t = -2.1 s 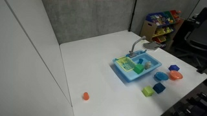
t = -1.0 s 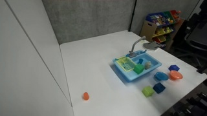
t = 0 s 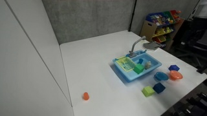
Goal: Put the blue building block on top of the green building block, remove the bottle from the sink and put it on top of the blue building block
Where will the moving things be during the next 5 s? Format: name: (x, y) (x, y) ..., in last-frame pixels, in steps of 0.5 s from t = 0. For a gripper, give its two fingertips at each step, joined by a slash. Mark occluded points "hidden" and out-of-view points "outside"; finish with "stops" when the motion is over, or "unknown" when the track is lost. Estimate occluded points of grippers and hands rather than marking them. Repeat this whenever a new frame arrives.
gripper: (191, 47)/(182, 49) (189, 50)/(180, 52) (185, 56)/(176, 58) (184, 61)/(174, 63) (181, 62)/(172, 63) (181, 62)/(171, 63) (185, 66)/(175, 67) (184, 66)/(174, 66) (181, 65)/(172, 66) (180, 68)/(171, 69) (178, 69)/(171, 69)

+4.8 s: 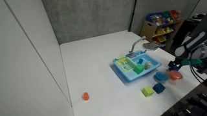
blue building block: (174, 68) (173, 67) (167, 61) (160, 54) (159, 53) (156, 53) (149, 52) (143, 52) (144, 54) (144, 57) (144, 61)
gripper: (179, 68)/(170, 69) (175, 68)/(170, 68) (169, 61)/(164, 62) (162, 55)/(158, 55) (161, 53)/(156, 54) (159, 54)/(154, 54) (151, 53)/(147, 53) (144, 52)/(140, 53) (145, 53)/(142, 55) (145, 58)/(142, 60) (144, 61)/(141, 63)

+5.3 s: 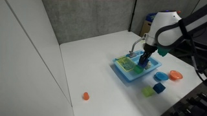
gripper: (145, 62)/(142, 64) (144, 63)/(141, 65) (143, 64)/(140, 66) (145, 59)/(139, 64) (147, 52)/(141, 57) (150, 49)/(143, 53) (154, 49)/(146, 52) (154, 53)/(147, 56) (153, 58)/(146, 60) (155, 61)/(147, 64) (152, 64)/(147, 66)

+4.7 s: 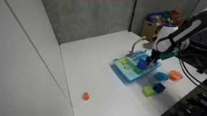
cream toy bottle: (148, 65) (146, 65) (145, 61) (144, 55) (144, 49) (145, 46) (148, 51) (148, 54) (147, 56) (146, 58) (146, 58)
gripper: (154, 63)/(147, 65) (149, 64)/(146, 65) (147, 59)/(144, 60) (146, 52)/(144, 53) (147, 47)/(144, 48) (148, 44)/(146, 45) (150, 48)/(148, 49) (152, 53)/(150, 54) (150, 54)/(148, 56) (149, 55)/(147, 57) (148, 56)/(147, 58)

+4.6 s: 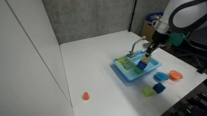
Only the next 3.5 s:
gripper: (149, 55)/(147, 57) (149, 56)/(147, 58) (150, 53)/(145, 58) (150, 50)/(145, 54) (152, 45)/(146, 49) (161, 37)/(154, 41) (178, 27)/(170, 30) (202, 17)/(193, 19)

